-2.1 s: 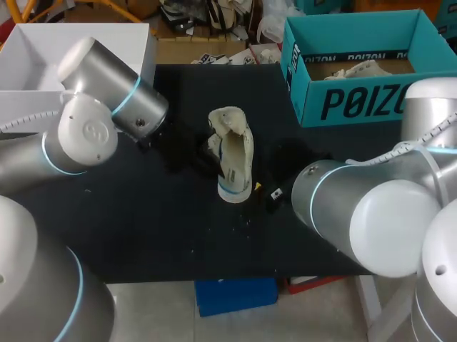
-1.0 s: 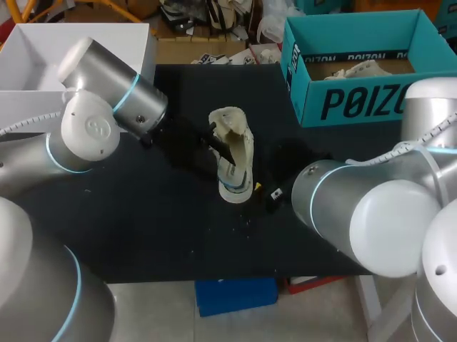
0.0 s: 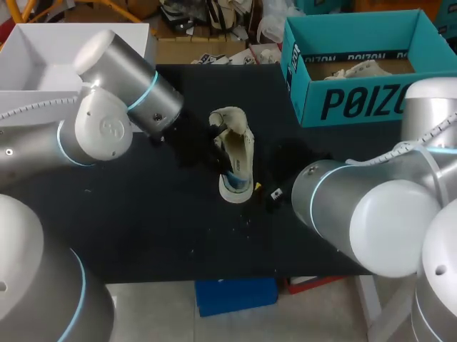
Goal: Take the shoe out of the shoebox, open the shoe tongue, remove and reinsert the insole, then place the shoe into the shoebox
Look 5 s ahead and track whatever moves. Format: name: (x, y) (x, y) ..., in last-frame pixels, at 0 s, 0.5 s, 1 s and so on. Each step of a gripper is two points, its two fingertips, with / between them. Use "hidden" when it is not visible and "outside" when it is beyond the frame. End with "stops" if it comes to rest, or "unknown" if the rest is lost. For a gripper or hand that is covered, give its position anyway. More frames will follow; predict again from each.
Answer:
robot's left gripper: (235, 168)/(234, 169) (234, 165)/(233, 166) (237, 168)/(236, 169) (247, 166)/(237, 174) (225, 163)/(220, 166) (232, 173)/(232, 173) (236, 177)/(236, 177) (241, 171)/(241, 171) (213, 128)/(213, 128) (178, 113)/(178, 113) (201, 107)/(201, 107)

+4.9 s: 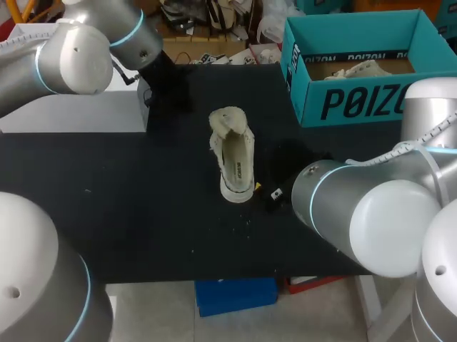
robot's left gripper: (193, 108)/(193, 108) (221, 118)/(221, 118) (223, 128)/(223, 128) (207, 102)/(207, 102) (245, 106)/(245, 106) (237, 128)/(237, 128) (227, 105)/(227, 105) (226, 114)/(226, 114) (232, 102)/(232, 102) (222, 102)/(222, 102) (236, 119)/(236, 119)

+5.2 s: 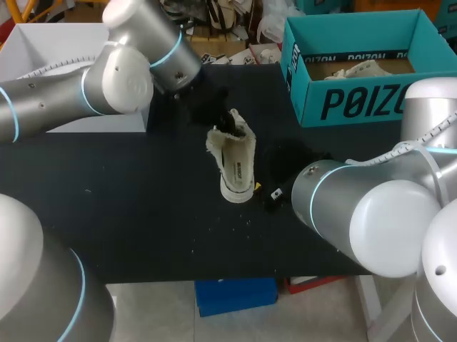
robot's left gripper: (237, 127)/(237, 127) (243, 129)/(243, 129) (247, 136)/(247, 136) (231, 121)/(231, 121) (215, 137)/(215, 138) (210, 130)/(206, 132) (211, 126)/(193, 134) (216, 119)/(186, 135) stops

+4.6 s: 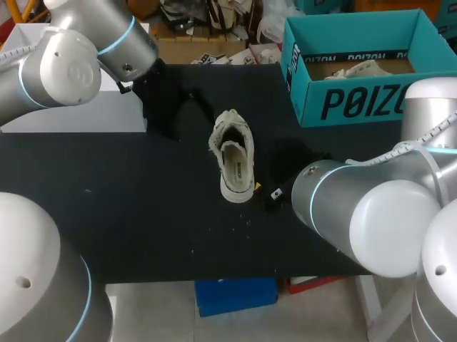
robot's left gripper: (216, 119)/(186, 135) (216, 119)/(186, 135) (216, 118)/(186, 135) (179, 103)/(154, 131) (167, 98)/(146, 130) (147, 90)/(138, 121) (144, 91)/(143, 117) stops
robot's right gripper: (262, 185)/(296, 158) (262, 185)/(296, 158) (262, 185)/(296, 158) (262, 185)/(296, 158) (262, 185)/(296, 158) (262, 185)/(296, 158) (253, 180)/(276, 144) (251, 186)/(255, 144) (240, 159)/(243, 119) (241, 154)/(244, 116) (239, 157)/(251, 121)

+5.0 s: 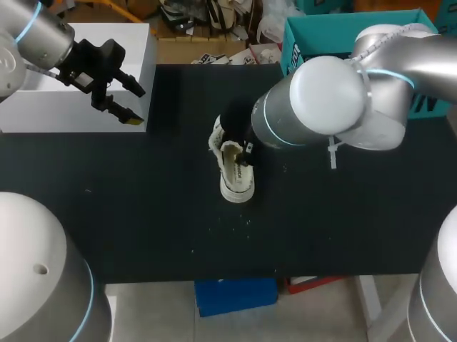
white canvas shoe: (233, 155) (233, 155) (233, 155) (233, 155) (233, 155) (233, 155) (233, 155) (240, 153) (251, 142) (257, 119) (277, 87)
white insole with blue underside: (235, 155) (235, 155) (235, 155) (235, 155) (235, 155) (235, 155) (235, 155) (242, 154) (253, 145) (260, 123) (281, 91)
robot's right gripper: (239, 157)/(251, 121) (230, 142)/(254, 116) (221, 140)/(251, 121) (231, 142)/(263, 131) (238, 143)/(269, 133) (242, 145)/(270, 137) (243, 149)/(269, 139) (244, 147)/(252, 144) (255, 124)/(255, 124) (255, 96)/(255, 96) (294, 38)/(294, 38)

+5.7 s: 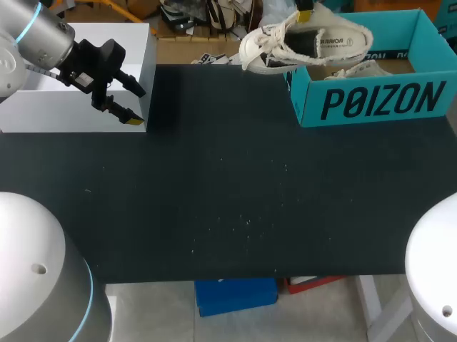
white canvas shoe: (306, 42) (344, 7) (374, 4) (368, 16) (363, 28) (356, 34) (355, 42) (355, 50) (355, 56) (355, 59) (354, 61)
white insole with blue underside: (310, 45) (348, 9) (377, 6) (371, 19) (366, 31) (359, 36) (358, 44) (358, 52) (358, 57) hidden hidden
robot's right gripper: (300, 21)/(300, 21) outside outside outside (361, 7)/(361, 6) (354, 13)/(353, 12) (351, 21)/(351, 21) (351, 30)/(351, 29) (352, 36)/(352, 36) (352, 43)/(352, 43) (357, 43)/(351, 31)

